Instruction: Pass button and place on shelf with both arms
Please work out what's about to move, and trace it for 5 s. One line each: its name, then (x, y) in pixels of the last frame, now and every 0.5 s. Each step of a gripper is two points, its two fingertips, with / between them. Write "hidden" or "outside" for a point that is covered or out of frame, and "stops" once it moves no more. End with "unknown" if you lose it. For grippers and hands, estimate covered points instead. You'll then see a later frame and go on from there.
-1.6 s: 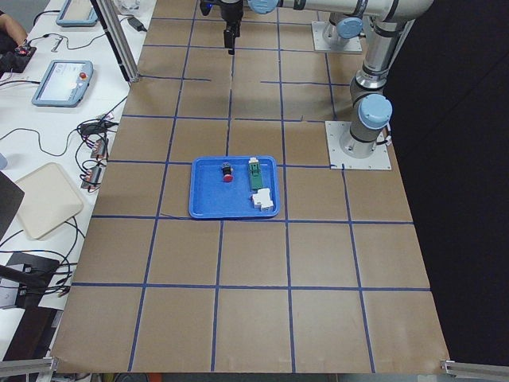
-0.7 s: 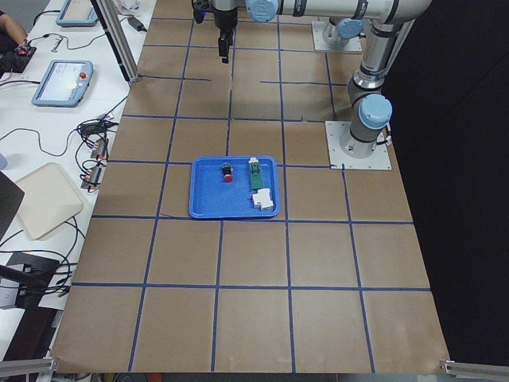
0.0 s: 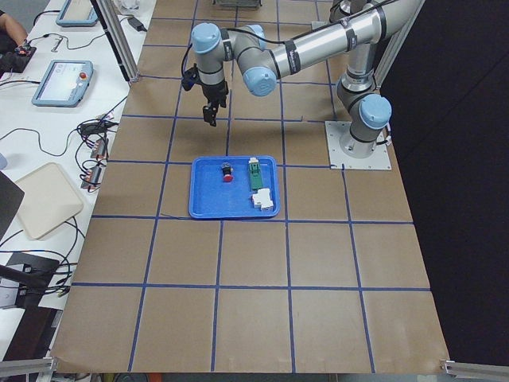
red and black push button: (227, 172) (227, 172) (227, 172) (227, 172) (223, 162) (217, 146) (214, 122) (217, 81) (220, 41) hidden hidden
robot's left gripper: (215, 122)/(224, 105) (210, 158)/(226, 144) (209, 169)/(230, 162) (216, 174)/(236, 170) (224, 177)/(235, 174) (222, 168)/(229, 166) (209, 126)/(217, 125) (209, 81)/(217, 81) (219, 43)/(227, 43) (225, 19)/(233, 19) (228, 3)/(236, 2)

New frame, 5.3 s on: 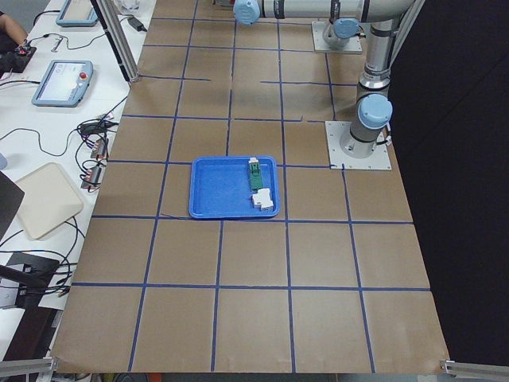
robot's left gripper: outside outside outside outside outside (224, 26)/(241, 21) (224, 60)/(239, 48) (232, 62)/(238, 47) (237, 57)/(240, 41) stops

